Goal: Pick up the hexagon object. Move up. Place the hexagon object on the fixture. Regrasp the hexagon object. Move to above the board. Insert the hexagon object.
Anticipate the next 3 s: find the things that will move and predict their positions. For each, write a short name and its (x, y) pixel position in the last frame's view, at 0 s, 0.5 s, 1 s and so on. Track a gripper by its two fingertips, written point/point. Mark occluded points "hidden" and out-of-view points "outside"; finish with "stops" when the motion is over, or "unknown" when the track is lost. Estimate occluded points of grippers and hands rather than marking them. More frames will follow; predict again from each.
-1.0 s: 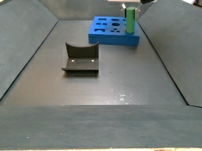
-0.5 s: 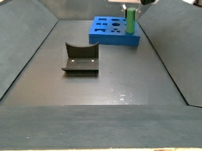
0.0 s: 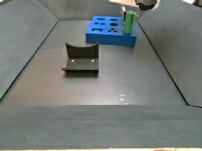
green hexagonal peg: (128, 24) (129, 26) (129, 28) (129, 30) (128, 30) stops
gripper: (125, 20)/(132, 22) (125, 23)/(133, 25) (125, 26)/(133, 27) (125, 27)/(132, 29) stops

